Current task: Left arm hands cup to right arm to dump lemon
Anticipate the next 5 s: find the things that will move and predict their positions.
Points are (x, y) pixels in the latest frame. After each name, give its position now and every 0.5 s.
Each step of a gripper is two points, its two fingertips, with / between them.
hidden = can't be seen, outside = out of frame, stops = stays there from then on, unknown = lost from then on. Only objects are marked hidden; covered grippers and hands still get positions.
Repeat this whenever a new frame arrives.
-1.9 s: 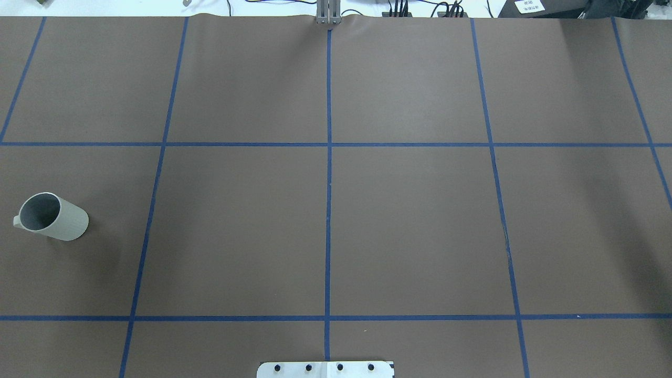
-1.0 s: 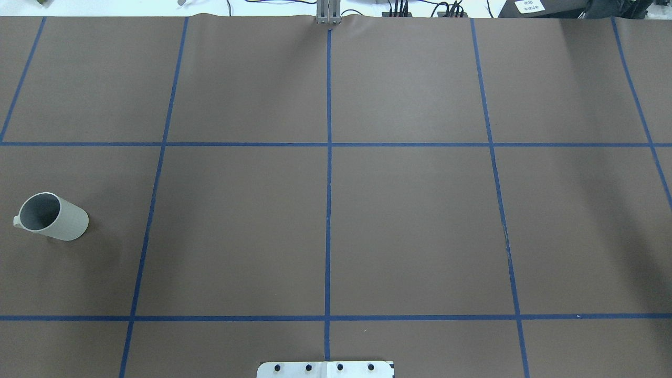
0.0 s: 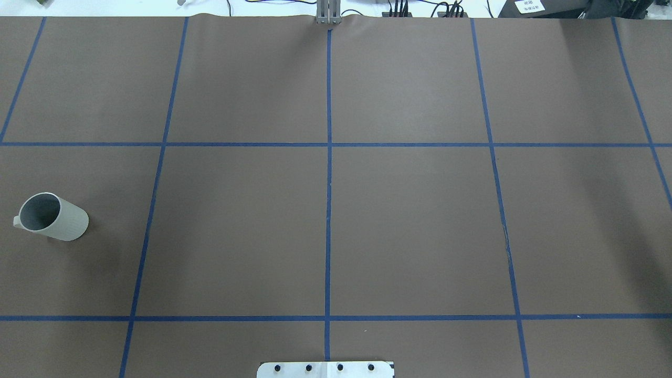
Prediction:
white mug: (54, 217) (54, 217) (54, 217) (54, 217) (62, 214) (72, 211) (82, 207) (143, 173) (212, 135) (272, 101) (307, 83)
yellow lemon: hidden hidden hidden hidden hidden hidden hidden hidden hidden (273, 109) (308, 92)
robot's left gripper: outside outside/(28, 167) outside/(29, 187) (1, 226)/(41, 201) (8, 240)/(46, 216) (29, 235)/(43, 226) (50, 221)/(51, 220) (128, 171)/(129, 170) (198, 137)/(200, 136) (250, 106)/(251, 105) (287, 86)/(289, 85)
robot's right gripper: outside outside outside outside outside outside outside (669, 125)/outside (585, 109)/(617, 97) (529, 96)/(560, 85) (472, 90)/(503, 78)

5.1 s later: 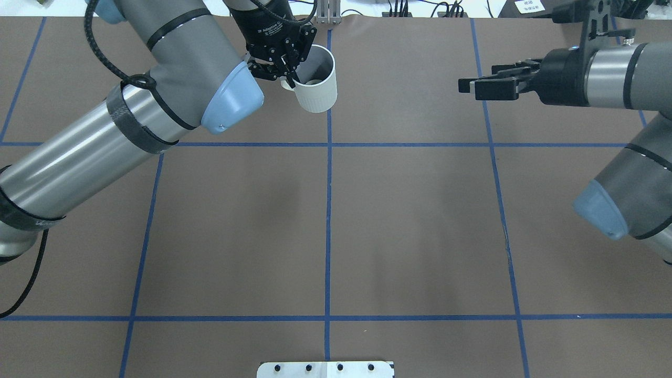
white mug: (314, 80) (329, 81) (343, 80) (356, 80) (363, 85) (375, 100) (383, 106) (385, 104) (387, 101) (407, 101) (478, 108)
robot's left gripper: (293, 84)/(294, 83) (315, 85)/(316, 83) (330, 81)/(331, 80) (340, 86)/(341, 85) (347, 91)/(348, 89) (357, 109)/(358, 108) (367, 119)/(368, 117) (369, 122)/(373, 116) (350, 111)/(378, 72) (328, 81)/(363, 32) (315, 75)/(350, 28)
robot's right gripper: (460, 87)/(491, 74) (385, 101)/(421, 85) (341, 133)/(385, 113) (342, 129)/(387, 108) (347, 124)/(394, 103) (353, 116)/(400, 97) (354, 113)/(401, 94) (354, 113)/(397, 95) (351, 111)/(394, 95) (366, 97)/(408, 90) (412, 84)/(447, 91)

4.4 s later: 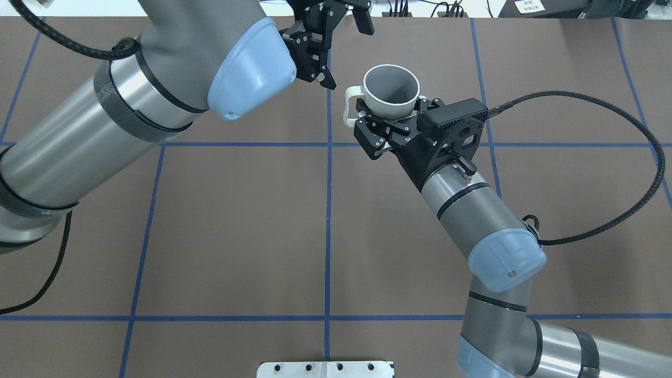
white mug: (388, 100) (459, 106) (530, 113) (600, 121) (661, 149) (669, 153) hidden hidden hidden hidden hidden
robot's left gripper: (332, 86)/(367, 37) (317, 75)/(353, 27) (313, 75)/(348, 29) (312, 77)/(347, 31) (319, 85)/(354, 39) (327, 98)/(362, 53) (330, 111)/(365, 68) (332, 117)/(367, 74) (337, 118)/(372, 75) (339, 117)/(374, 73) (345, 115)/(380, 71)
robot's right gripper: (359, 102)/(402, 91) (394, 89)/(431, 93) (493, 88)/(514, 98) (598, 104)/(602, 118) outside outside outside outside outside outside outside

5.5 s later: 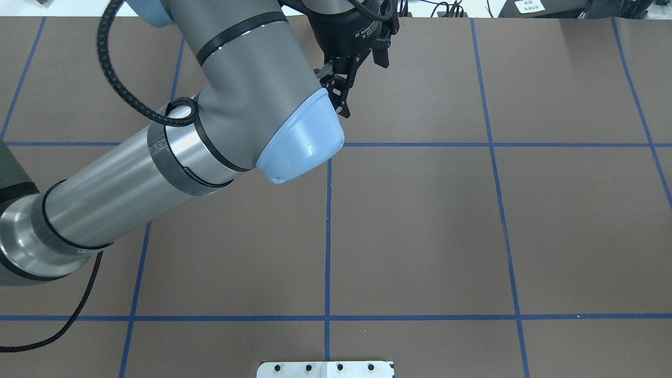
robot's left gripper: (345, 112)/(380, 67) (352, 107)/(389, 60) (354, 97)/(393, 49) (355, 88)/(395, 39) (361, 80)/(401, 29) (363, 74)/(405, 23) (359, 73)/(401, 23) (358, 74)/(400, 24) (359, 81)/(401, 33) (358, 84)/(400, 36) (358, 85)/(400, 38)

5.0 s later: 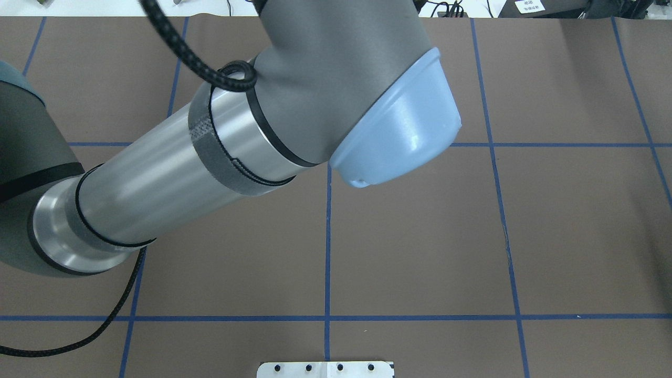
white mug: hidden hidden (551, 36) (464, 46) (402, 78) (358, 103) (336, 112) (334, 108) (333, 103) stops
robot's left gripper: (358, 85)/(400, 38) (352, 89)/(394, 44) (324, 84)/(372, 48) (265, 58)/(316, 33) (221, 37)/(272, 18) (239, 54)/(289, 34) (269, 84)/(317, 62) (287, 107)/(332, 87) (297, 113)/(332, 97) (302, 112)/(331, 99) (305, 111)/(328, 100)
robot's right gripper: outside (667, 15)/(642, 55) (549, 14)/(552, 42) (439, 25)/(465, 40) (370, 66)/(409, 68) (333, 107)/(374, 101) (313, 113)/(357, 105) (307, 104)/(352, 98) (306, 101)/(351, 95) stops

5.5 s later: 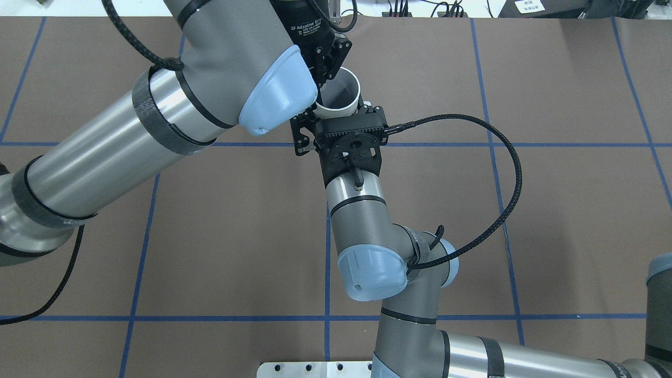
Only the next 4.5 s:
white mug: (336, 102) (338, 103) (340, 104) (339, 105) (331, 95) (299, 74) (236, 60) (165, 69) (116, 99) (71, 134)
robot's left gripper: (313, 107)/(318, 104) (314, 106)/(316, 105) (314, 105)/(317, 104) (315, 102)/(317, 101) (311, 95)/(313, 94) (285, 65)/(287, 64) (209, 53)/(212, 52) (135, 61)/(137, 60) (83, 92)/(85, 92) (39, 128)/(41, 128)
robot's right gripper: (307, 99)/(353, 94) (308, 99)/(354, 94) (306, 101)/(357, 95) (305, 111)/(358, 105) (314, 125)/(367, 118) (321, 138)/(374, 131) (337, 139)/(388, 132) (357, 121)/(405, 114) (380, 91)/(425, 80) (418, 81)/(460, 65)

